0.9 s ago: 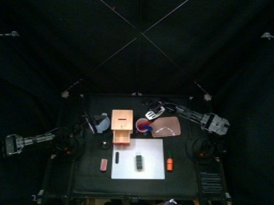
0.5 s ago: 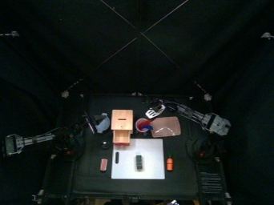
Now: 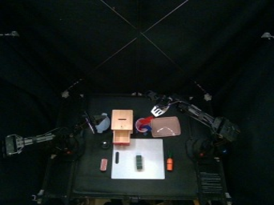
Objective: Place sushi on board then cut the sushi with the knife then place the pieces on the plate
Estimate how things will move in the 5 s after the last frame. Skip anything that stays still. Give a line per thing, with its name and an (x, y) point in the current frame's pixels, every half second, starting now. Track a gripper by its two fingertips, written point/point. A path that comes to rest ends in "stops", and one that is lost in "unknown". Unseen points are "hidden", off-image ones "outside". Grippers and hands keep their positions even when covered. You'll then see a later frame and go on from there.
red plastic knife: (147, 120) (147, 128) (141, 139) (140, 146) (142, 152) stops
left gripper: (104, 118)/(105, 119) (107, 120)/(108, 122) (113, 130)/(113, 131) (119, 142)/(119, 143) (121, 149)/(121, 150) (122, 149)/(122, 151) (125, 144)/(124, 146) (125, 142)/(125, 145) (125, 144)/(125, 149) (127, 146)/(128, 152) (130, 147)/(131, 155)
right gripper: (152, 116)/(152, 118) (153, 125)/(154, 126) (148, 138)/(149, 139) (149, 145)/(149, 146) (152, 149)/(152, 151) stops

